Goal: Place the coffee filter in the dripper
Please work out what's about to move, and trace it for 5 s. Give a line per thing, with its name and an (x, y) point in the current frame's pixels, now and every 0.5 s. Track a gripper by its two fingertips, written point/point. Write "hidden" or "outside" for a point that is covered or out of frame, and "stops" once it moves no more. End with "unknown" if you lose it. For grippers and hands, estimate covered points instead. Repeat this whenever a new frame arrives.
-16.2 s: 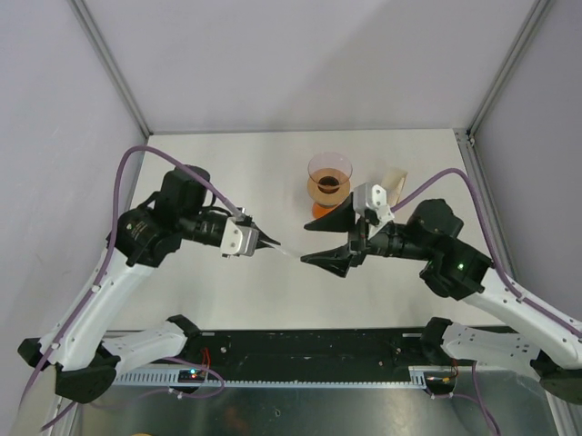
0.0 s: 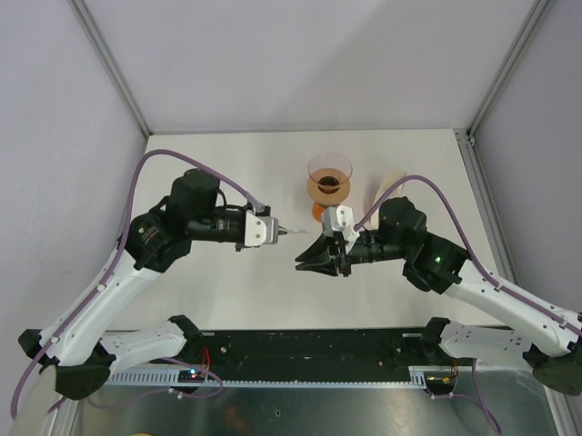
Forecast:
white paper coffee filter: (293, 232) (294, 235) (294, 238) (295, 241) (296, 244) (297, 248) (298, 251) (299, 254) (300, 257) (300, 260) (301, 264)
left gripper: (287, 230)/(287, 233) (288, 233)/(288, 236) (288, 236)/(288, 239) (288, 238)/(288, 242) (289, 241)/(288, 245) (289, 244)/(289, 248) (289, 247)/(289, 251) (289, 250)/(289, 254) (290, 253)/(289, 257) (290, 256)/(290, 259) (290, 259)/(290, 262)
right gripper: (296, 260)/(296, 268) (297, 260)/(298, 269) (299, 259)/(300, 270) (301, 259)/(302, 270) (303, 259)/(304, 271) (305, 259)/(305, 272) (307, 258)/(307, 273) (309, 258)/(309, 274) (311, 258)/(311, 275) stops

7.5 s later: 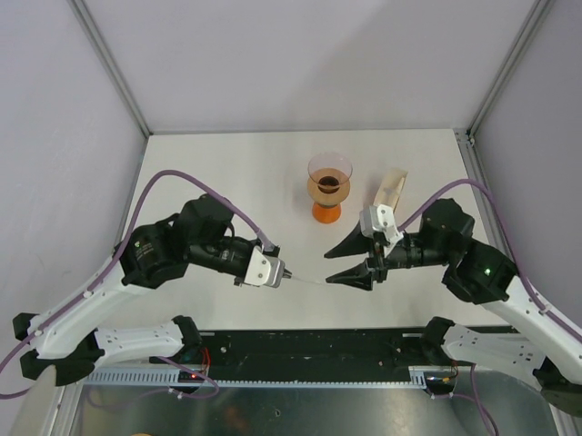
right gripper: (324, 256)/(326, 281) (322, 256)/(323, 277) (319, 256)/(321, 274) (317, 255)/(319, 270) (315, 255)/(316, 267) (313, 255)/(314, 263) (311, 254)/(311, 260) (311, 260)/(312, 265) (311, 267)/(313, 273) (311, 273)/(313, 279) (308, 271)/(310, 276)

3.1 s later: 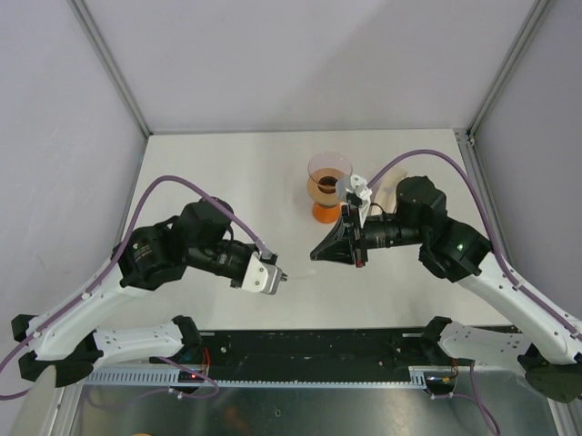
white paper coffee filter: (302, 275) (301, 276) (301, 277) (300, 277) (299, 278) (301, 278) (307, 277) (308, 276) (305, 275) (301, 274) (299, 258)
left gripper: (288, 276)/(286, 280) (288, 275)/(286, 278) (288, 273)/(286, 277) (289, 272)/(287, 276) (289, 272)/(288, 276) (290, 265)/(287, 277) (289, 248)/(284, 278) (275, 218)/(278, 257) (259, 193)/(273, 233) stops
right gripper: (310, 254)/(311, 259) (311, 262)/(312, 267) (311, 269)/(313, 275) (311, 273)/(312, 279) (307, 271)/(309, 275) (305, 268)/(307, 271) (305, 261)/(307, 265) (303, 262)/(315, 276) (298, 269)/(324, 292) (298, 268)/(316, 283) (307, 257)/(310, 263)

